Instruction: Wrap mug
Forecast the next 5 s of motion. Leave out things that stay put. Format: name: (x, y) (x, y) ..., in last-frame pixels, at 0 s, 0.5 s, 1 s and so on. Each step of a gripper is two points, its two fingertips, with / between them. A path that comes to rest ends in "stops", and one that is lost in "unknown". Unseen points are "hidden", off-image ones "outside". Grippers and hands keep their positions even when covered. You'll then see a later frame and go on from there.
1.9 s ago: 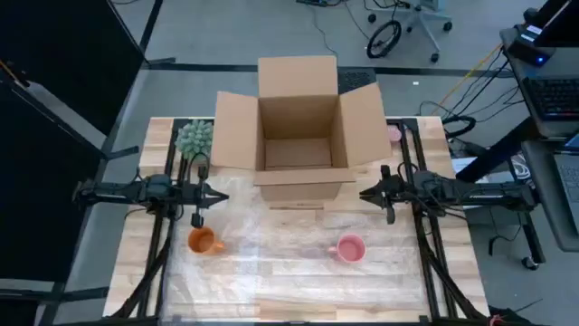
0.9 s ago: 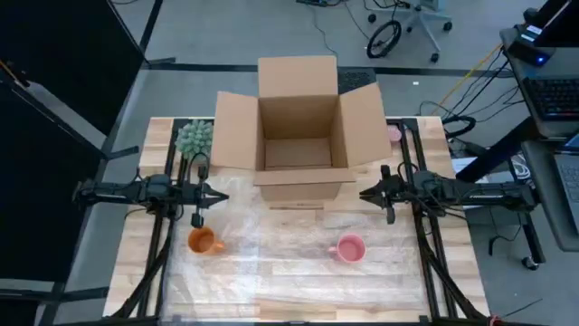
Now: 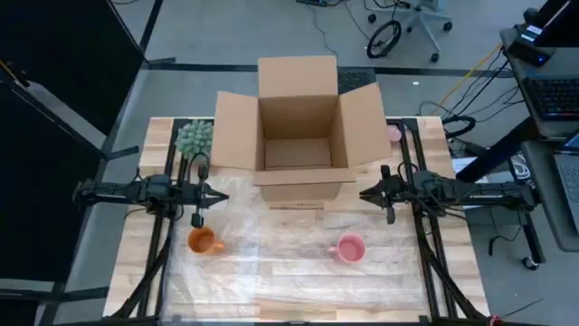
right gripper: (359, 193)/(359, 197) (359, 193)/(359, 197) (359, 191)/(359, 196) (382, 198)/(384, 202) (393, 217)/(395, 223) (397, 240)/(401, 246) (406, 251)/(409, 259) (404, 246)/(407, 258) (384, 239)/(386, 251) (357, 233)/(358, 243) (372, 235)/(373, 247)

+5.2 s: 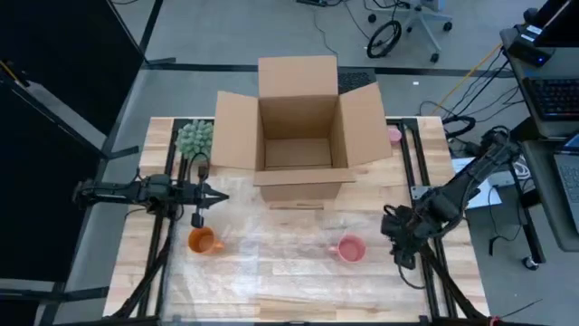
clear bubble wrap sheet: (360, 255) (360, 255) (358, 255) (357, 254) (353, 253) (344, 252) (348, 252) (357, 254) stops
right gripper: (390, 237)/(391, 252) (407, 245)/(408, 257) (391, 241)/(392, 250) (375, 236)/(376, 243) (358, 232)/(358, 238) (329, 234)/(329, 246) (323, 228)/(325, 242) (357, 223)/(356, 238) (375, 231)/(371, 246) (370, 242)/(366, 256) (364, 247)/(361, 259)

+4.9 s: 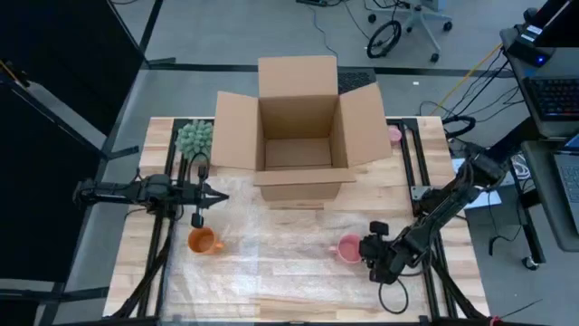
open cardboard box: (299, 136) (299, 136) (299, 136) (303, 136) (317, 136) (320, 136) (320, 136) (325, 128) stops
left gripper: (229, 196)/(229, 197) (229, 196)/(229, 197) (226, 189)/(226, 191) (251, 198)/(251, 199) (272, 220)/(272, 222) (277, 258)/(276, 260) (302, 244)/(301, 246) (303, 202)/(304, 204) (309, 227)/(310, 229) (315, 236)/(315, 243) (323, 238)/(322, 250)

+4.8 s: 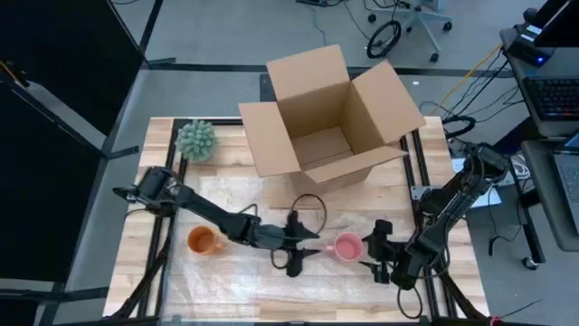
pink mug: (346, 247) (345, 248) (345, 248) (342, 248) (332, 248) (329, 244) stops
clear bubble wrap sheet: (360, 254) (360, 254) (360, 254) (360, 254) (360, 254) (360, 254) (360, 254) (360, 254) (355, 254) (350, 253) (344, 253)
left gripper: (320, 236)/(320, 251) (326, 239)/(326, 250) (331, 242)/(330, 249) (329, 244)/(329, 248) (320, 247)/(320, 251) (318, 243)/(318, 247) (312, 238)/(312, 252) (309, 237)/(309, 253) (309, 236)/(309, 251) stops
right gripper: (361, 240)/(357, 262) (360, 241)/(356, 263) (359, 242)/(356, 264) (360, 241)/(356, 264) (359, 241)/(358, 264) (362, 244)/(363, 265) (388, 247)/(390, 265) (401, 253)/(403, 265) (388, 251)/(390, 260) (369, 246)/(371, 253) (351, 242)/(351, 246)

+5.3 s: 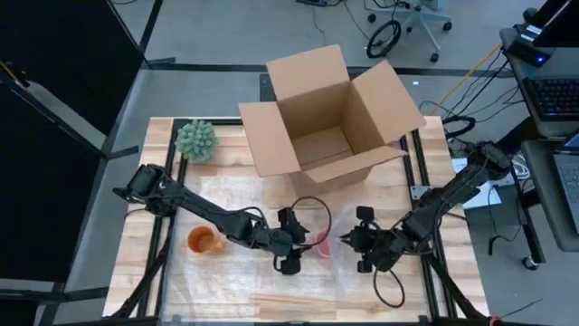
clear bubble wrap sheet: (340, 252) (333, 250) (332, 248) (333, 248) (334, 249) (333, 249) (329, 247) stops
left gripper: (311, 232)/(311, 247) (312, 231)/(313, 246) (318, 223)/(322, 238) (319, 226)/(324, 240) stops
right gripper: (339, 237)/(340, 241) (321, 228)/(321, 242) (318, 226)/(318, 242) (328, 223)/(326, 237) (348, 221)/(345, 235) (347, 226)/(345, 241) (328, 227)/(327, 241) (320, 230)/(319, 242) stops

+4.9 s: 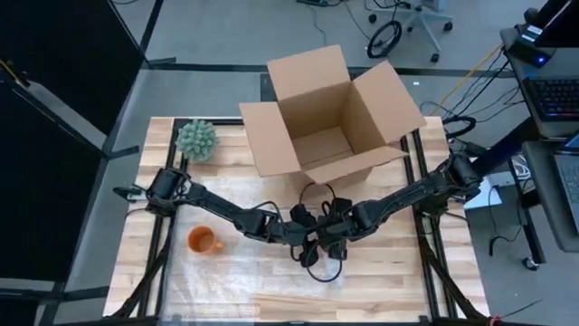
right gripper: (318, 233)/(318, 243) (322, 232)/(321, 242) (324, 235)/(323, 244) (324, 235)/(323, 244) (332, 225)/(330, 235) (325, 234)/(323, 242) (323, 236)/(322, 244) (322, 236)/(321, 244) (323, 234)/(323, 242) (329, 223)/(328, 232) (330, 226)/(328, 235)

